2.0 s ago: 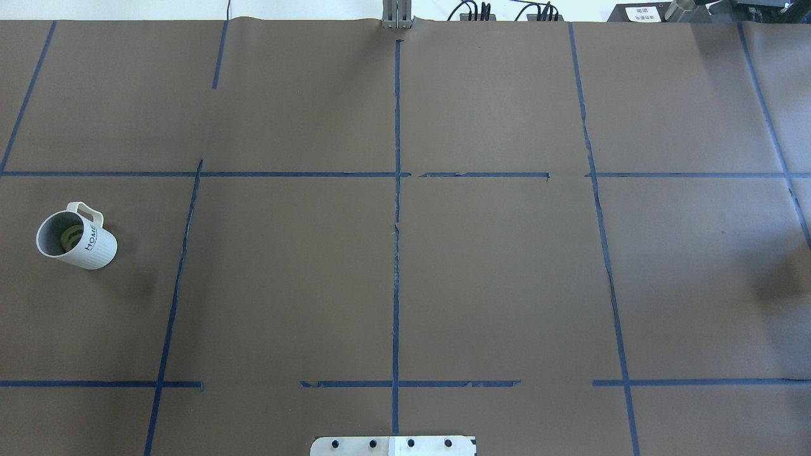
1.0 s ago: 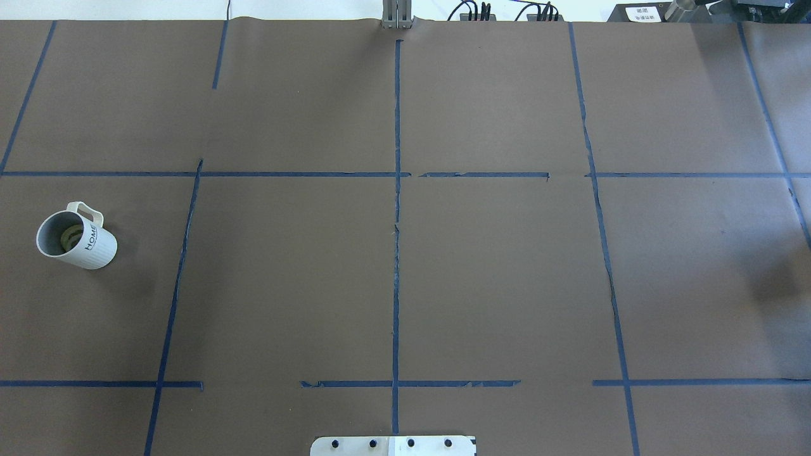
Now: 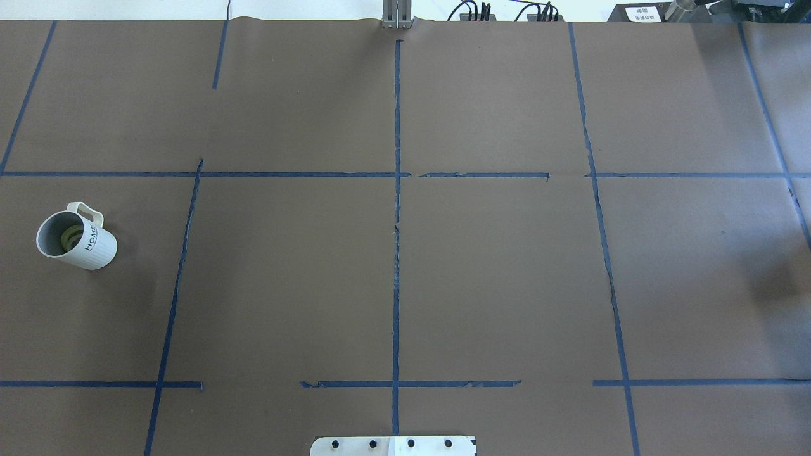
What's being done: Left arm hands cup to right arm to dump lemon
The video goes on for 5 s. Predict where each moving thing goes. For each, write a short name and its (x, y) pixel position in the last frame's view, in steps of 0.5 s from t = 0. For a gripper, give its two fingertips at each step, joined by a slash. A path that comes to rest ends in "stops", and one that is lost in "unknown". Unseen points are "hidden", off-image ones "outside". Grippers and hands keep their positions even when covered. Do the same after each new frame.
white mug: (77, 237) (77, 237) (77, 237) (77, 237) (80, 235) (86, 228) (122, 197) (164, 166) (230, 154) (274, 151) (313, 149)
lemon slice: (73, 237) (73, 237) (73, 237) (73, 237) (75, 235) (81, 229) (117, 197) (161, 166) (226, 154) (268, 151) (307, 149)
robot's left gripper: outside (8, 204)/(55, 205) (14, 222)/(61, 224) (22, 228)/(62, 230) (51, 232)/(54, 233) (57, 225)/(59, 225) (75, 201)/(77, 201) (136, 158)/(138, 158) (197, 147)/(199, 147) (244, 147)/(246, 146) (285, 146)/(287, 146)
robot's right gripper: outside outside outside outside outside outside outside (803, 174)/outside (697, 148)/(723, 116) (588, 143)/(616, 112) (469, 169)/(502, 136)

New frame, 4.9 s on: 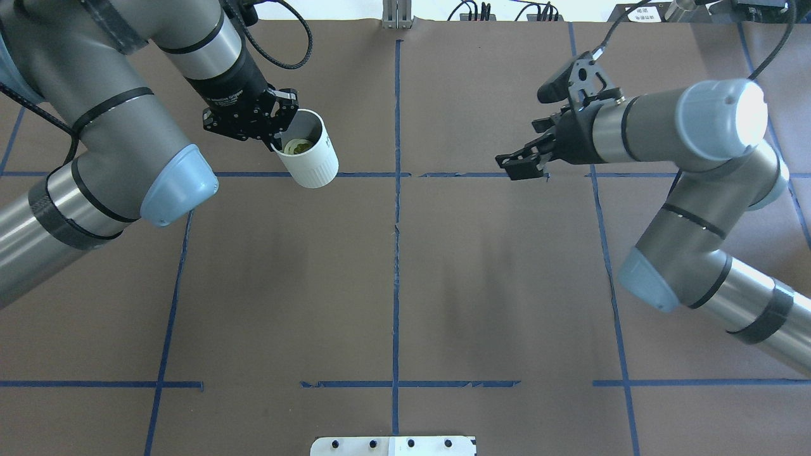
white mug: (305, 148) (337, 150) (356, 153) (373, 156) (384, 163) (391, 167) (394, 168) (393, 166) (393, 164) (399, 159) (443, 145)
lemon slice: (299, 148) (331, 150) (348, 153) (364, 156) (379, 166) (386, 173) (389, 175) (390, 173) (391, 172) (397, 168) (440, 153)
robot's left gripper: (276, 146)/(278, 146) (308, 149)/(310, 148) (327, 151)/(329, 151) (344, 157)/(346, 157) (356, 170)/(358, 169) (365, 175)/(367, 175) (369, 177)/(371, 177) (371, 176)/(375, 175) (338, 168)/(380, 147) (262, 158)/(317, 133) (187, 157)/(239, 148)
robot's right gripper: (494, 163)/(527, 130) (411, 182)/(447, 146) (379, 197)/(419, 160) (374, 201)/(414, 164) (375, 202)/(415, 164) (376, 202)/(416, 165) (376, 202)/(415, 165) (375, 198)/(411, 165) (378, 198)/(414, 165) (383, 193)/(419, 160) (427, 176)/(463, 146)

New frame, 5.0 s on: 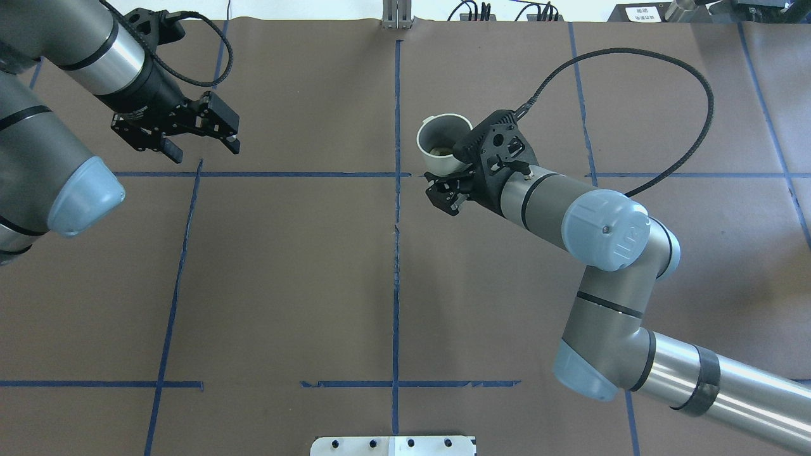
white mug: (445, 144) (538, 117) (684, 116) (778, 144) hidden hidden hidden hidden hidden hidden hidden
robot's left gripper: (184, 157)/(236, 148) (108, 149)/(158, 154) (90, 149)/(140, 156) stops
robot's right gripper: (430, 174)/(466, 145) (520, 140)/(561, 120) (655, 142)/(700, 125) (775, 168)/outside outside outside outside outside outside outside outside

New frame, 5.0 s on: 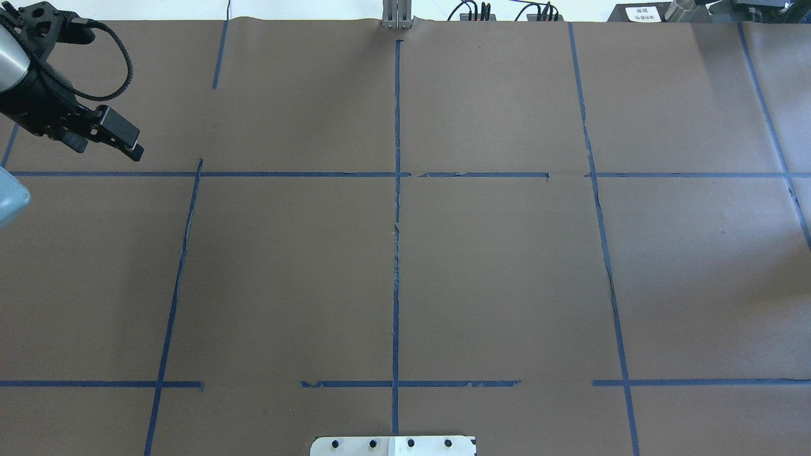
white mug: hidden hidden hidden hidden hidden hidden hidden hidden hidden (807, 99) (751, 100)
robot's right gripper: outside outside outside outside outside outside outside outside outside outside (729, 111)/(766, 104)

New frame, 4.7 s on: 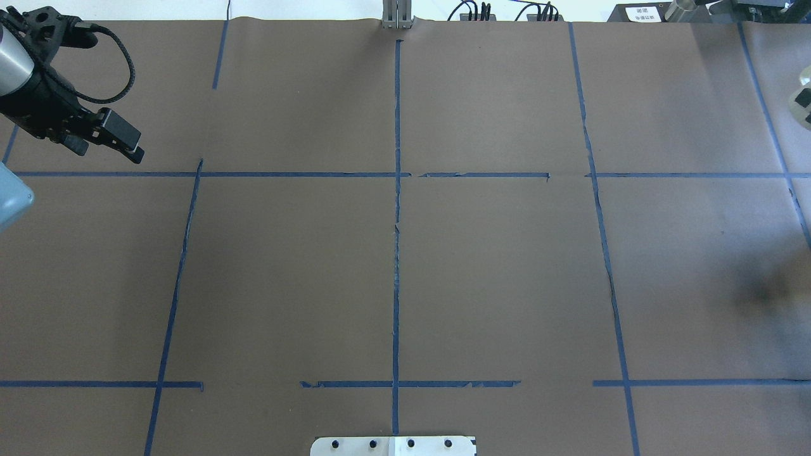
white mug: (807, 99) (698, 101) (588, 103) (476, 116) (424, 127) (399, 142) (388, 146) stops
robot's left gripper: (88, 151)/(140, 158) (90, 151)/(142, 158) (97, 147)/(149, 154) (139, 147)/(193, 146) (209, 149)/(264, 137) (259, 145)/(314, 128) (305, 152)/(360, 132) (330, 153)/(384, 131) (333, 161)/(386, 140) (339, 170)/(387, 151) (361, 166)/(368, 163)
robot's right gripper: (795, 95)/outside (667, 118)/(703, 105) (550, 129)/(585, 108) (450, 141)/(486, 117) (401, 152)/(439, 128) (380, 167)/(419, 144) (371, 171)/(411, 148) stops

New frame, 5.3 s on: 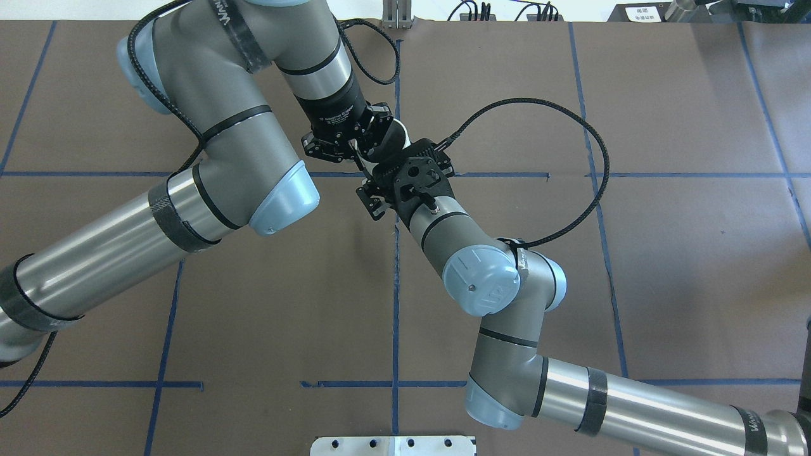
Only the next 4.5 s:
white mug: (383, 148) (384, 148) (385, 147) (368, 141) (328, 130) (232, 117) (138, 142) (82, 190) (53, 219) (56, 225)
robot's left gripper: (361, 166)/(366, 164) (362, 165)/(366, 163) (363, 163)/(366, 162) (355, 148)/(357, 147) (301, 138)/(304, 137) (190, 118)/(193, 117) (102, 143)/(105, 143) (50, 191)/(53, 191) (20, 225)/(23, 225) (24, 227)/(28, 226)
robot's right gripper: (367, 170)/(407, 147) (367, 173)/(412, 147) (368, 180)/(412, 154) (369, 184)/(413, 158) (371, 181)/(415, 157) (384, 166)/(429, 146) (440, 144)/(482, 127) (521, 113)/(562, 103) (631, 119)/(671, 112) (686, 139)/(724, 130)

